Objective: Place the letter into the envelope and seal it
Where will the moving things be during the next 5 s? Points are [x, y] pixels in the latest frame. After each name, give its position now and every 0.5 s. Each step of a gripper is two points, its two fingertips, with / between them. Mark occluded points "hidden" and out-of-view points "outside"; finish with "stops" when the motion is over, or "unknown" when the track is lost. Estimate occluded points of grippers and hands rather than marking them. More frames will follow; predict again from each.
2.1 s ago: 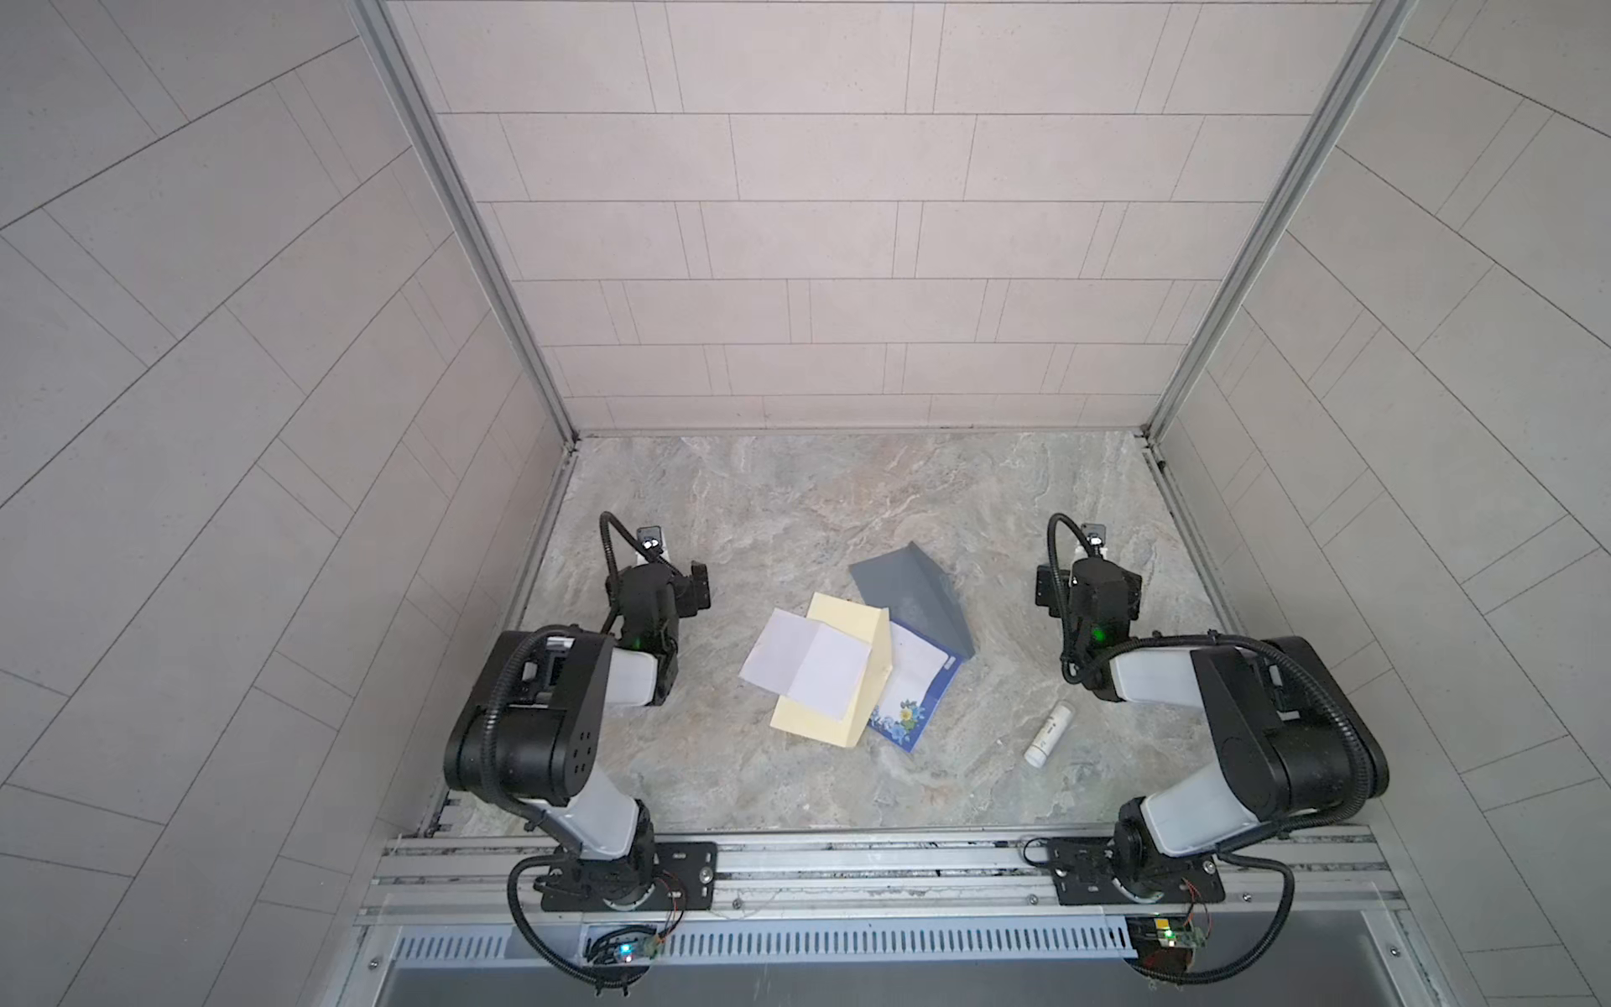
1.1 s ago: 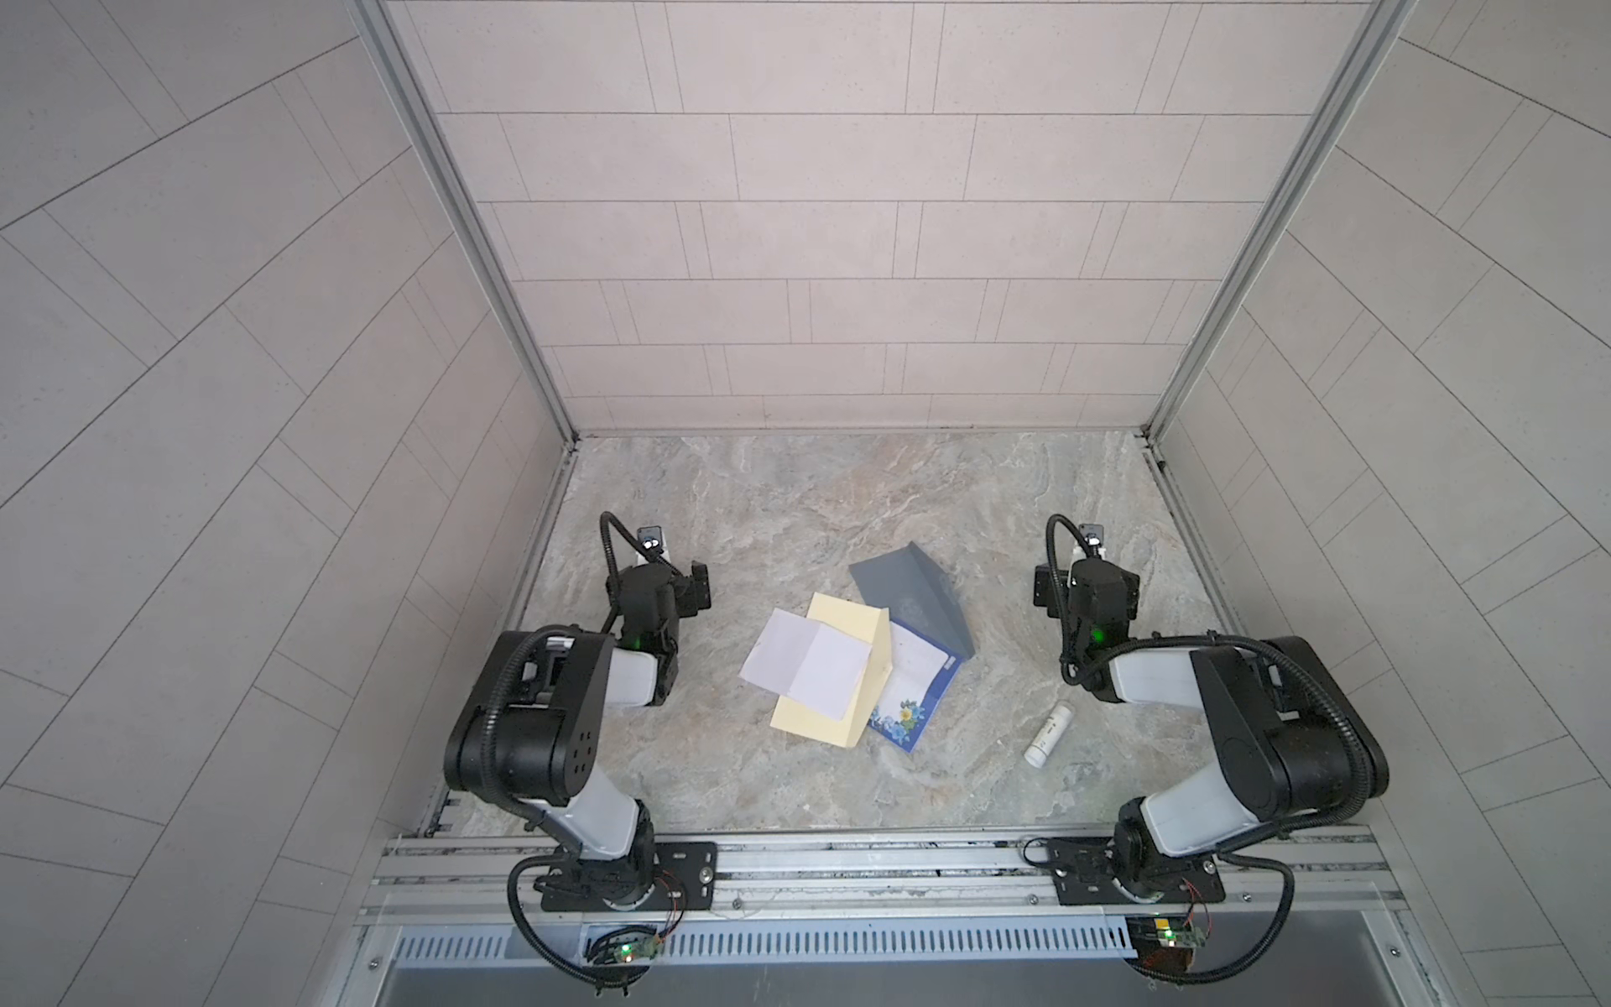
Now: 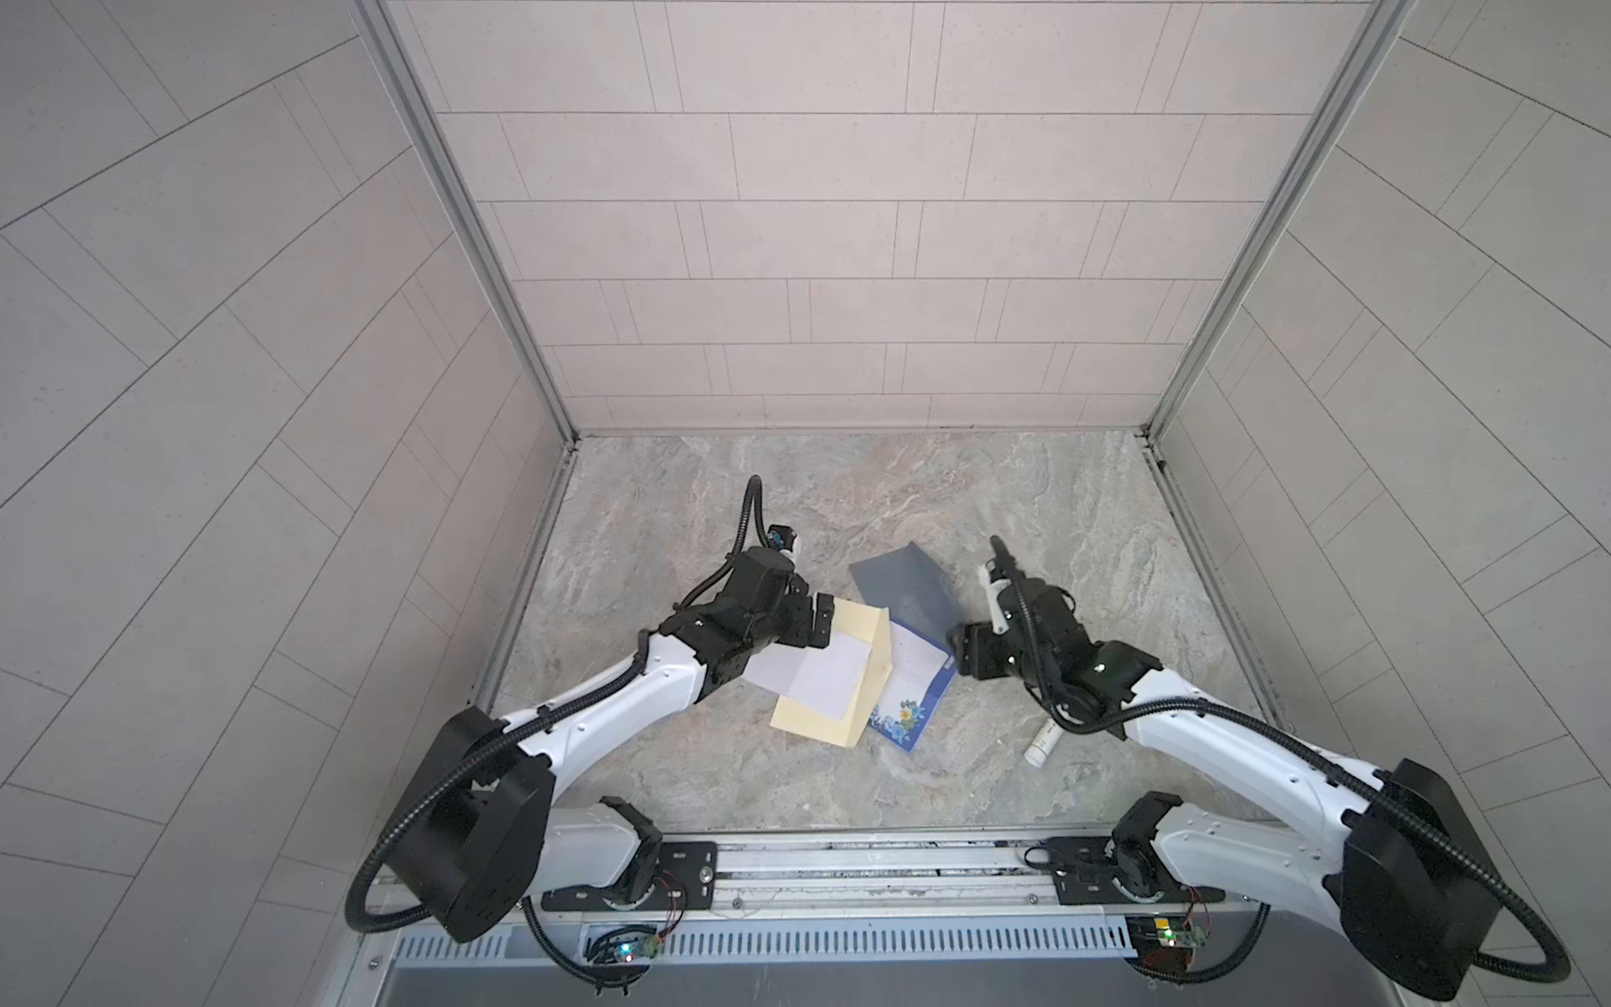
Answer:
left gripper: [828, 604]/[805, 604] [826, 629]/[810, 650] [781, 610]/[774, 637] [770, 610]/[763, 636] [770, 617]/[761, 642] [777, 624]/[767, 647] [788, 630]/[776, 655] [794, 632]/[785, 656] [799, 633]/[793, 657] [807, 633]/[799, 654] [817, 628]/[803, 647]
right gripper: [957, 634]/[964, 667] [885, 647]/[897, 680] [827, 650]/[843, 680] [811, 653]/[822, 682] [805, 658]/[808, 686] [792, 646]/[787, 671] [792, 630]/[784, 656] [797, 626]/[798, 647] [802, 622]/[812, 637] [810, 622]/[826, 636] [820, 629]/[838, 645]

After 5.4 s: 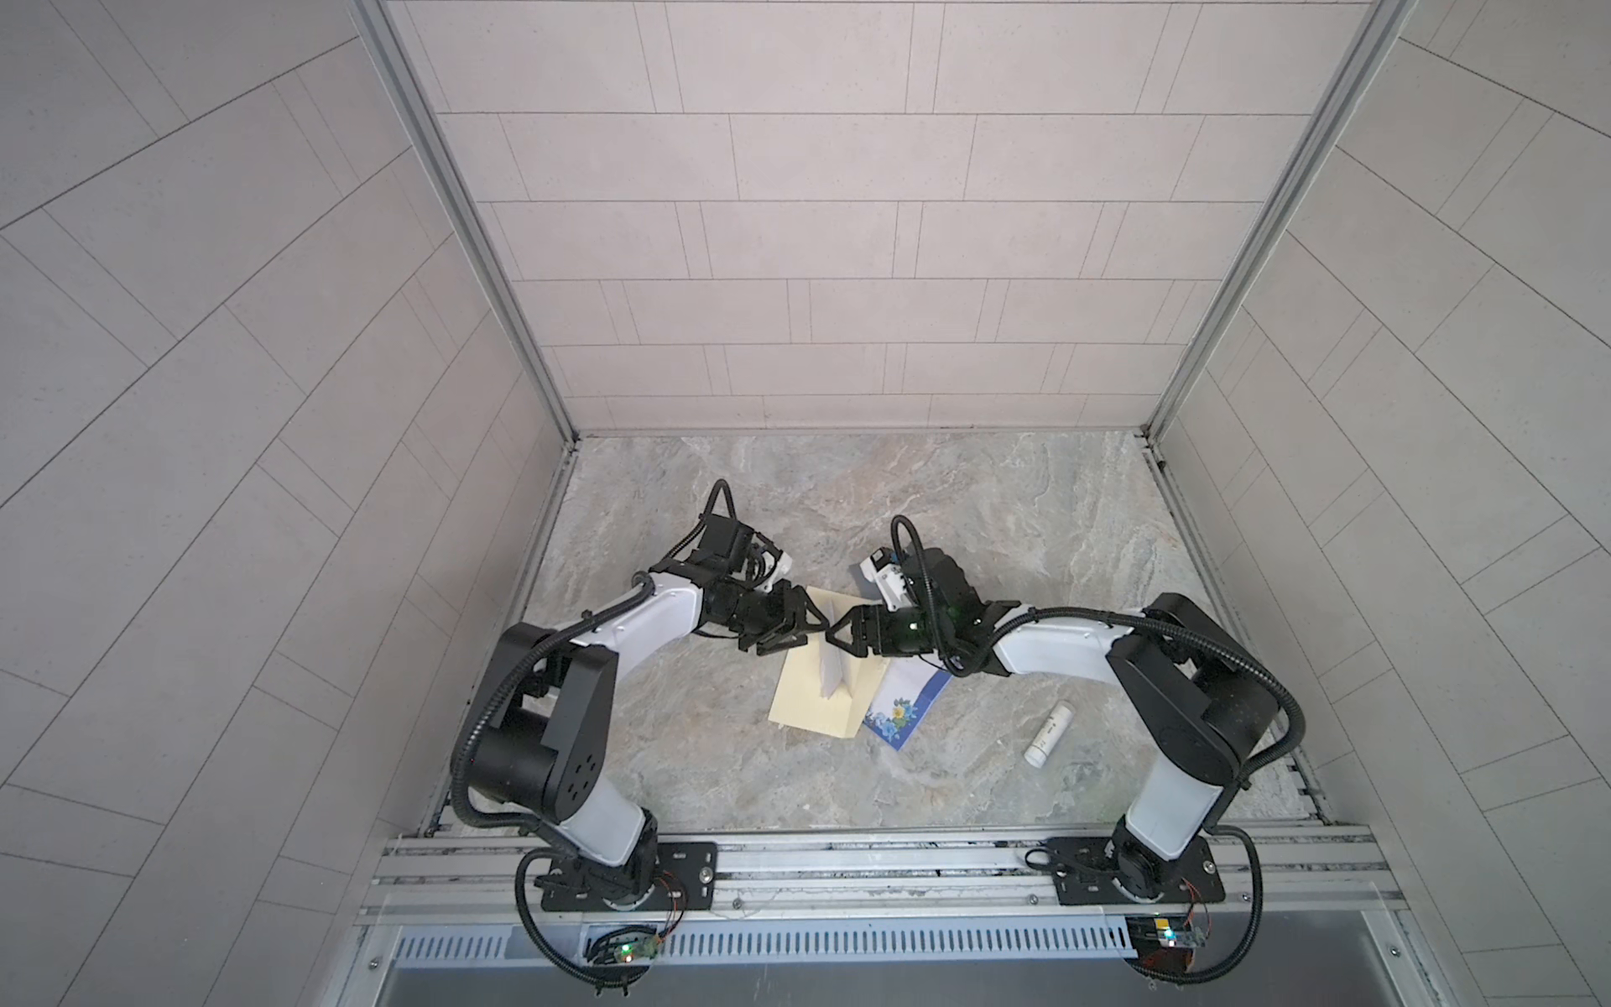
white paper letter: [833, 660] [835, 655] [843, 655] [855, 617] [868, 552] [871, 549] [870, 589] [869, 629] [888, 654] [882, 652] [875, 650]
left gripper: [826, 624]/[805, 642] [849, 618]/[829, 625] [846, 623]/[835, 629] [845, 598]/[841, 604] [851, 544]/[848, 549] [843, 540]/[837, 547] [820, 575]/[803, 585] [798, 610]/[769, 624] [796, 663]/[768, 672] [810, 674]/[783, 679] [817, 669]/[794, 676]
right gripper: [828, 634]/[848, 652] [853, 603]/[878, 631] [874, 607]/[898, 635] [877, 605]/[903, 635] [863, 587]/[886, 611] [865, 587]/[875, 597] [871, 612]/[879, 622] [877, 637]/[883, 647] [900, 658]/[902, 668] [889, 653]/[892, 663] [866, 655]/[869, 665]

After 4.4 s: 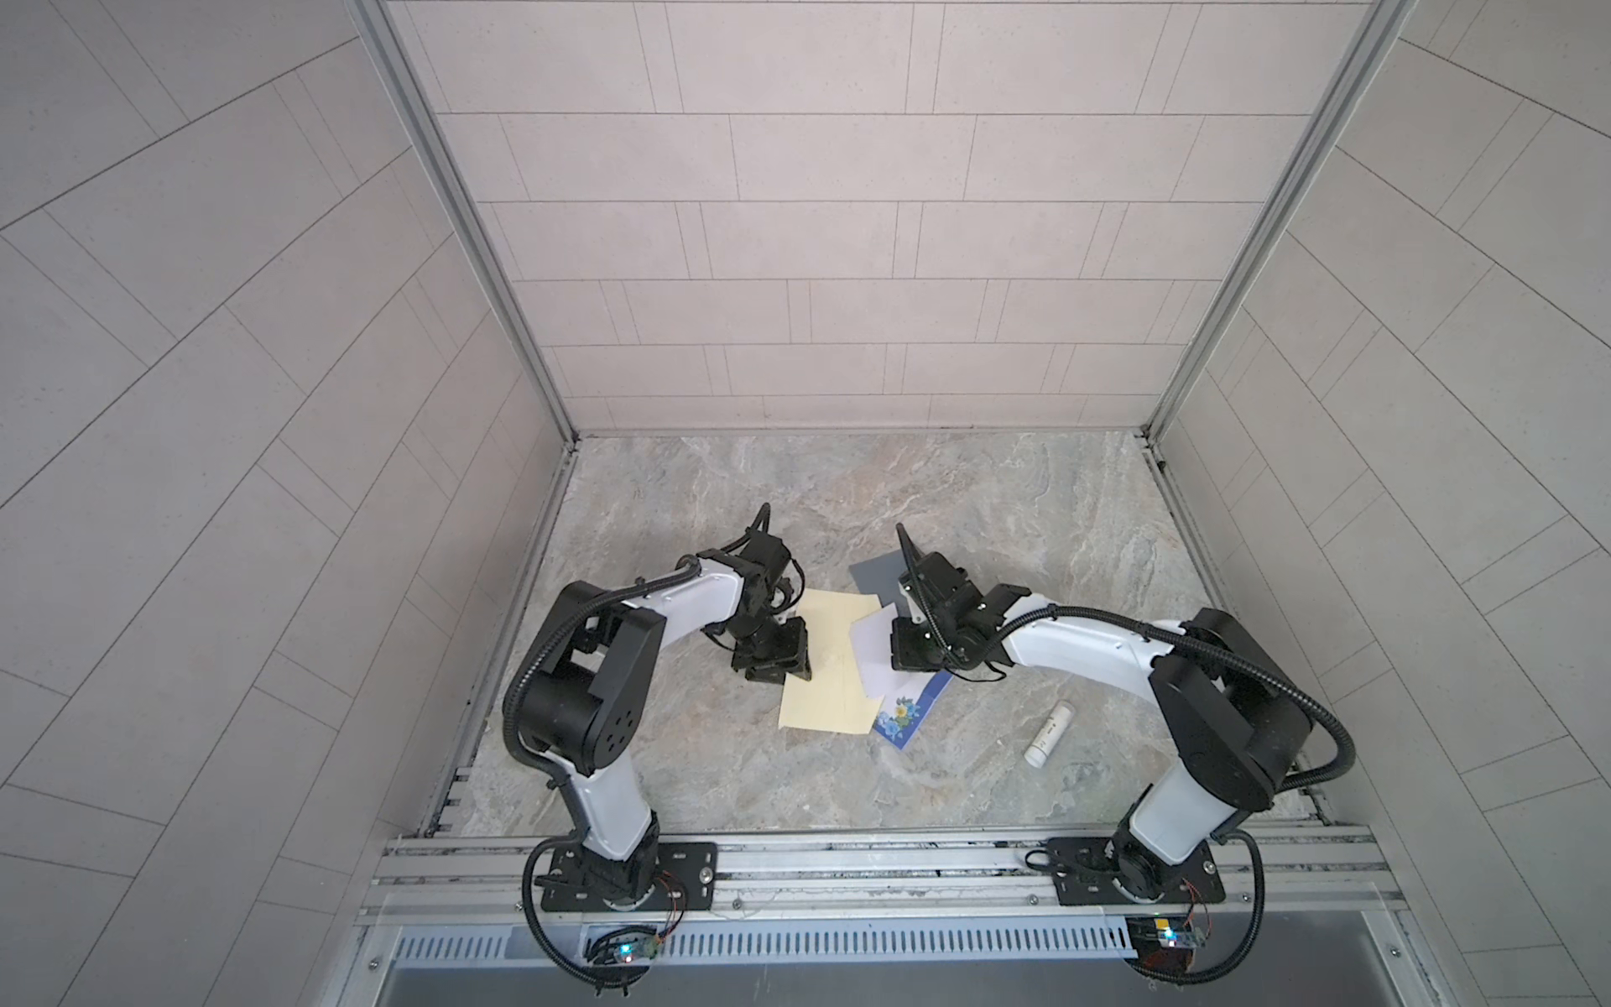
white paper letter: [883, 652] [876, 650] [872, 652] [868, 652] [864, 652] [857, 651] stops
left gripper: [808, 675]/[780, 680] [818, 670]/[793, 677] [814, 665]/[799, 673] [814, 665]/[801, 671] [815, 665]/[803, 670] [815, 660]/[803, 665] [815, 654]/[802, 659] [815, 650]/[798, 655] [811, 617]/[791, 624] [816, 601]/[796, 609] [830, 595]/[805, 604]
right gripper: [894, 652]/[896, 662] [871, 655]/[873, 665] [846, 657]/[850, 669] [837, 657]/[843, 670] [832, 657]/[839, 670] [833, 657]/[842, 671] [839, 656]/[849, 672] [853, 650]/[863, 670] [930, 623]/[935, 652] [1005, 695]/[1024, 718] [1024, 735]/[1047, 749]

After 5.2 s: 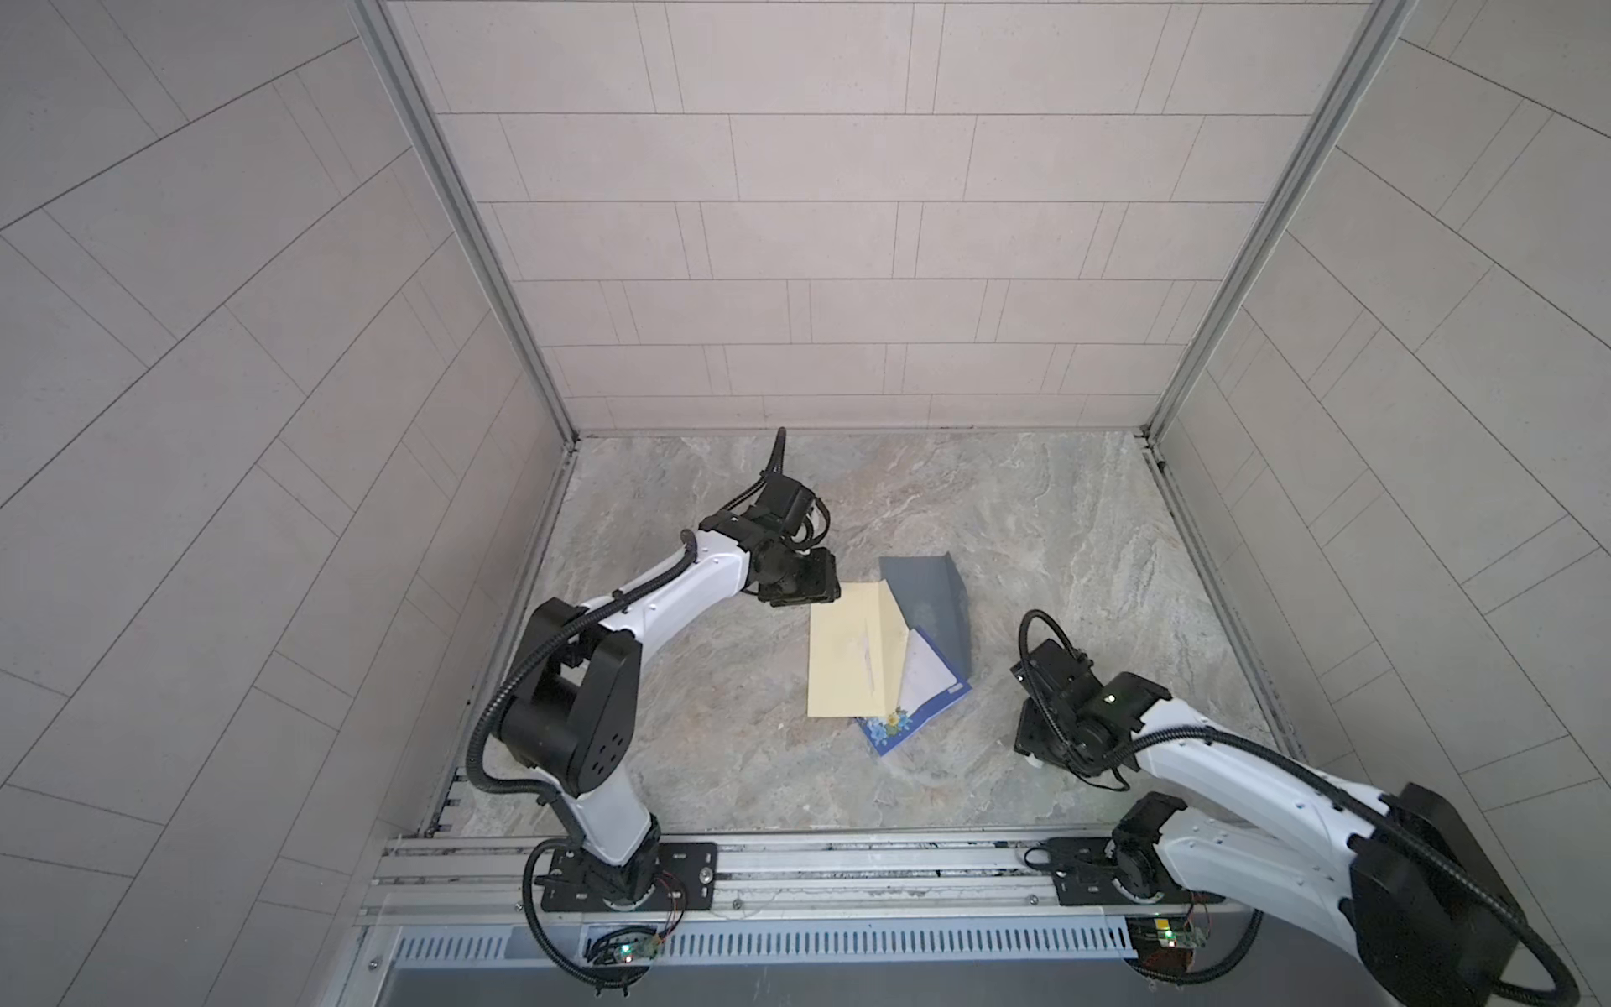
white glue stick: hidden [987, 692] [900, 617] [874, 591] [869, 561] [872, 524] [870, 520] stops
left gripper: [838, 594]/[810, 604] [881, 579]/[848, 589] [905, 566]/[871, 585] [889, 567]/[861, 582] [880, 532]/[861, 544] [873, 489]/[862, 501] [869, 481]/[853, 502] [861, 479]/[834, 515] [859, 485]/[836, 512] [854, 483]/[843, 497] [847, 481]/[841, 491]
right gripper: [1019, 740]/[1040, 750] [972, 707]/[982, 723] [892, 640]/[902, 650] [869, 606]/[878, 616] [879, 571]/[886, 581] [869, 523]/[875, 533] [864, 517]/[871, 527] [861, 519]/[866, 529] [860, 528]/[865, 538] [858, 526]/[863, 536] [867, 513]/[876, 529]

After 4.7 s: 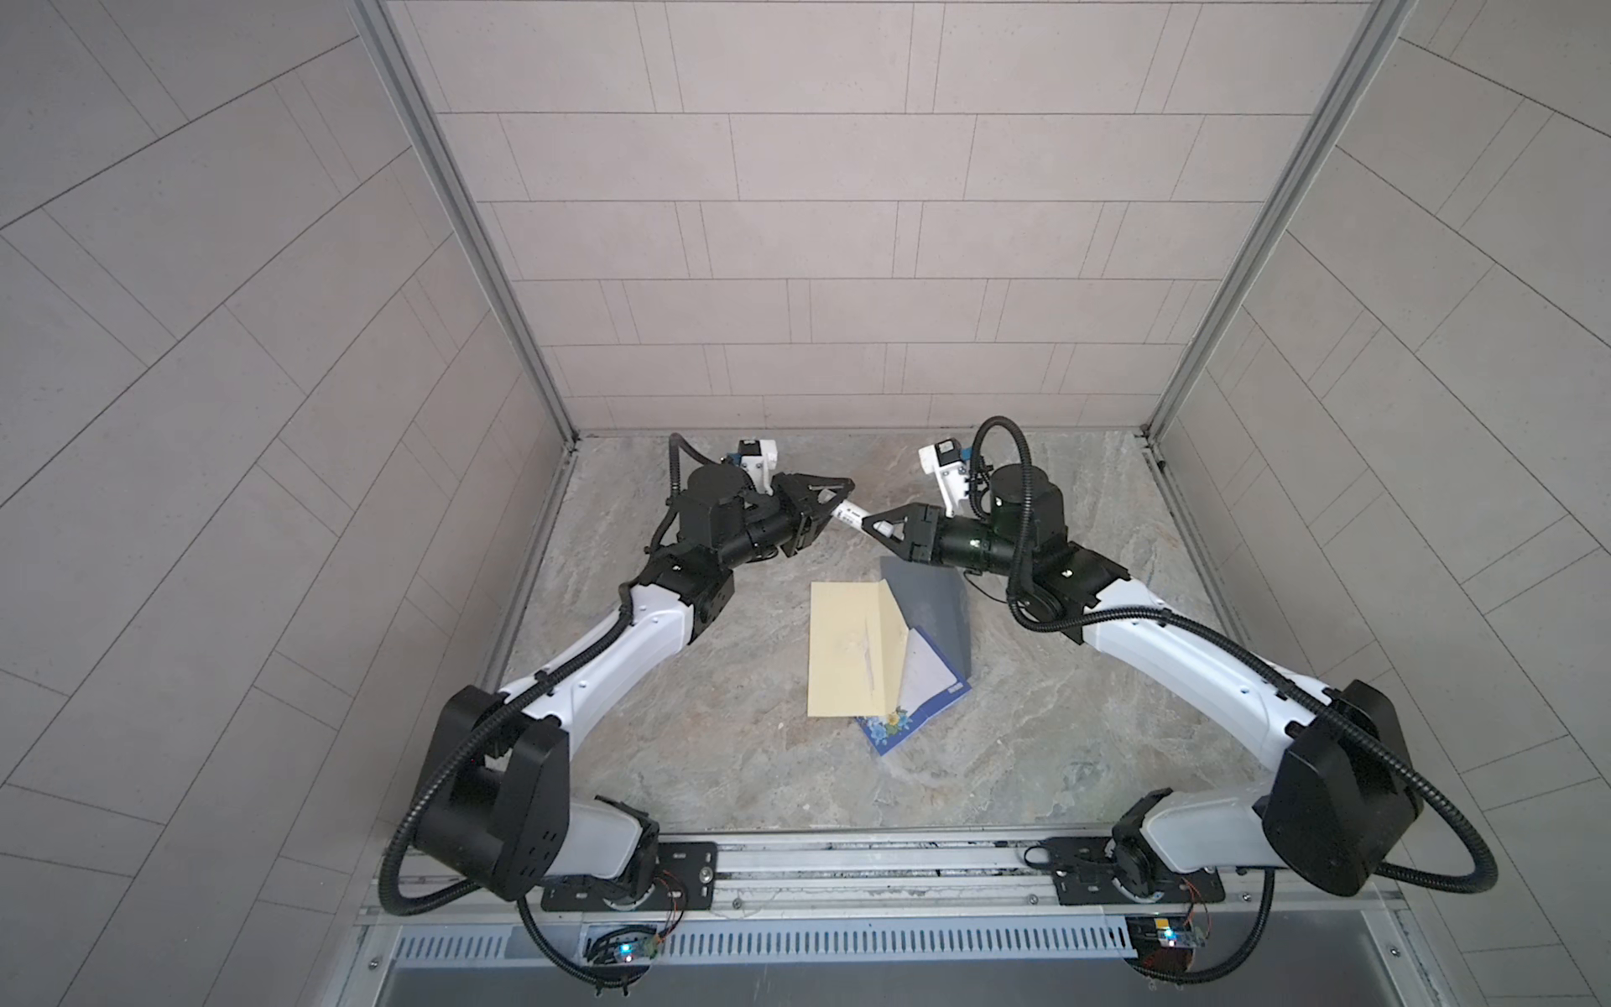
left gripper: [853, 483]/[846, 493] [843, 479]/[838, 489] [841, 476]/[834, 486] [841, 470]/[833, 482] [840, 471]/[828, 493] [842, 477]/[825, 511] [846, 492]/[831, 520] [842, 498]/[834, 518] [841, 491]/[836, 506] [841, 491]/[836, 501] [821, 473]/[818, 483]

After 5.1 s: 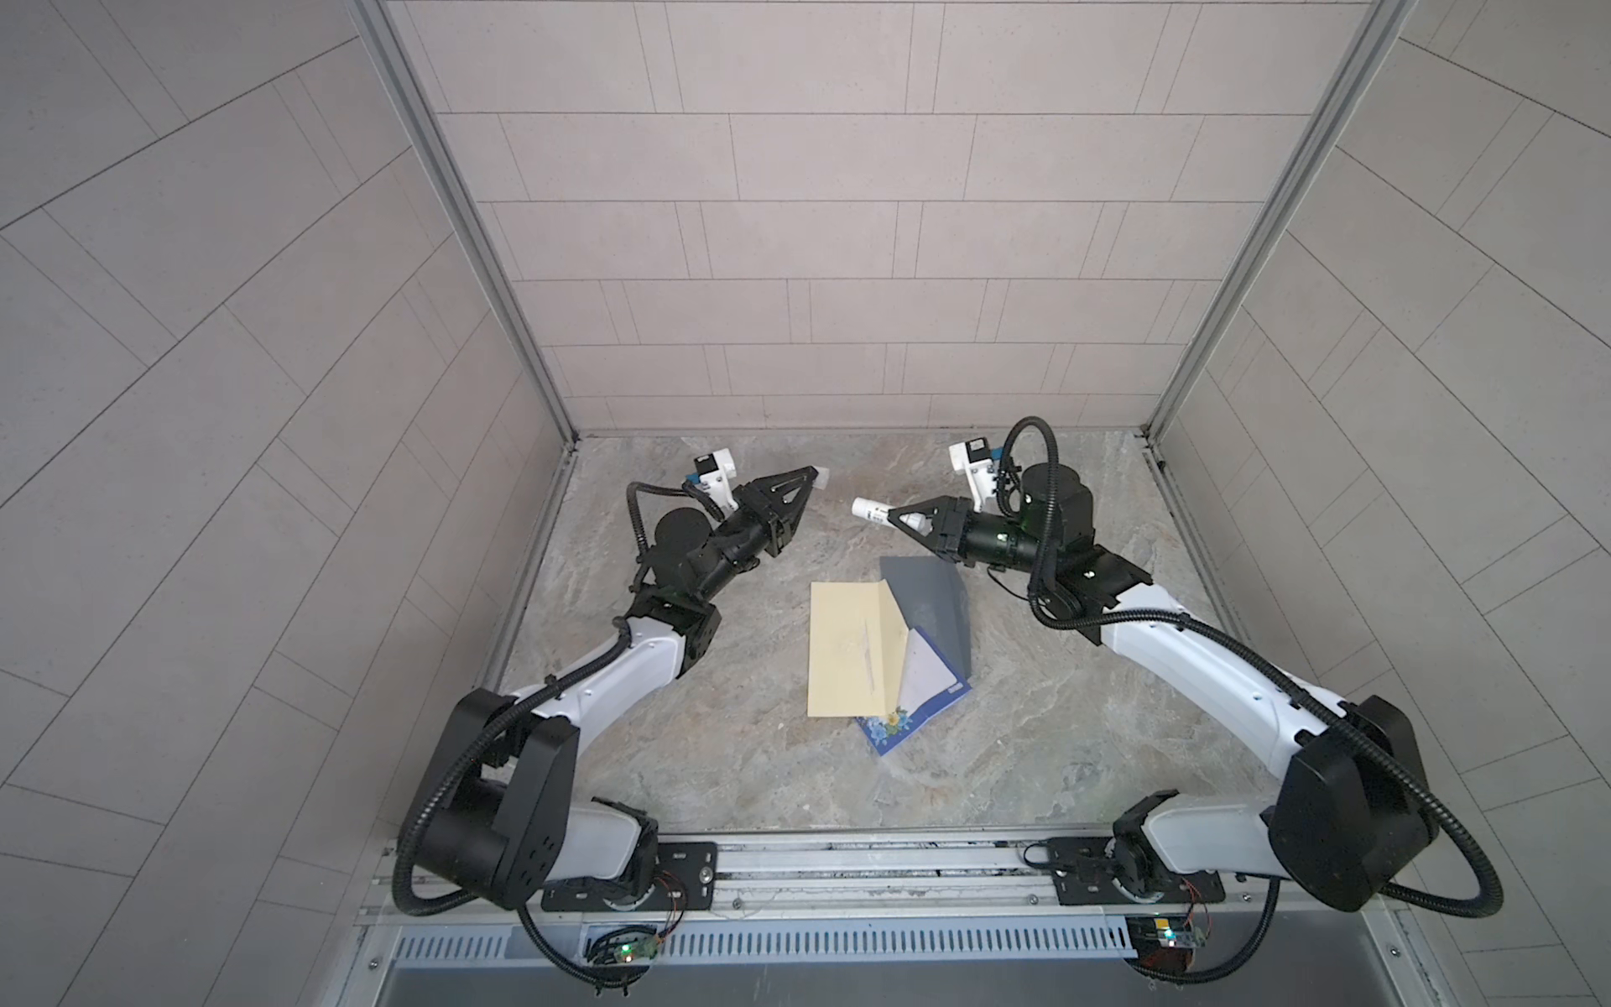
white glue stick: [891, 516] [914, 542] [916, 556] [916, 556] [916, 556] [912, 554] [880, 533] [854, 519] [850, 514] [855, 505] [861, 503]
left gripper: [815, 468]/[813, 478] [787, 550]/[781, 560] [763, 629]/[755, 642] [769, 632]/[760, 649] [777, 619]/[767, 643] [830, 554]/[805, 579] [856, 513]/[824, 546] [852, 494]/[836, 513] [852, 487]/[844, 498] [858, 475]/[850, 485] [863, 473]/[856, 483]
right gripper: [889, 511]/[891, 521] [909, 537]/[912, 547] [911, 551]/[914, 561] [911, 551]/[914, 561] [911, 551]/[914, 561] [907, 549]/[909, 559] [873, 530]/[878, 540] [847, 518]/[852, 528] [859, 518]/[870, 535] [873, 522]/[902, 564] [866, 524]/[899, 564]

